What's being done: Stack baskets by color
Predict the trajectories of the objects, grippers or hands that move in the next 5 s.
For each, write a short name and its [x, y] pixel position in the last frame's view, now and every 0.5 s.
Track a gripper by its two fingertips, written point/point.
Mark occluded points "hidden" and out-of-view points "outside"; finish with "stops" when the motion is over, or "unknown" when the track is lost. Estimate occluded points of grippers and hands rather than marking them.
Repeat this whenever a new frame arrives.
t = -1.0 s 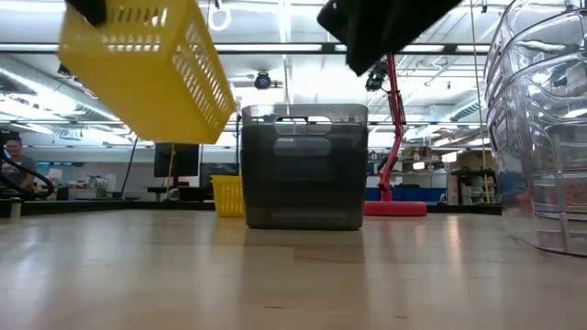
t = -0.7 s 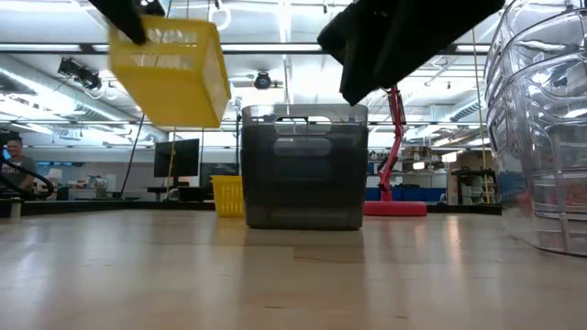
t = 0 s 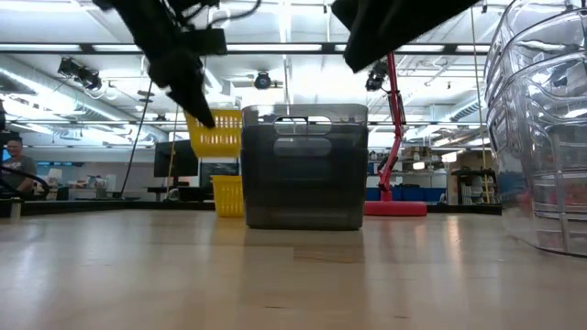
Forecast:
yellow perforated basket: [224, 133] [236, 141] [240, 157] [239, 182] [239, 187] stops
robot's left gripper: [213, 125]/[213, 125] [237, 127]/[237, 127] [230, 154]/[230, 154] [226, 164]/[227, 165] [222, 124]/[223, 124] [232, 98]/[230, 93] [216, 108]/[212, 106] [178, 38]/[170, 31] [141, 43]/[129, 33] [128, 43]/[113, 32] [124, 45]/[115, 39]
robot's right gripper: [389, 50]/[353, 71] [384, 58]/[352, 74] [381, 56]/[350, 72] [380, 59]/[349, 74] [372, 38]/[348, 54] [387, 32]/[374, 48] [420, 19]/[410, 33] [422, 25]/[416, 37] [425, 30]/[422, 41] [432, 54]/[430, 61] [443, 55]/[442, 61]

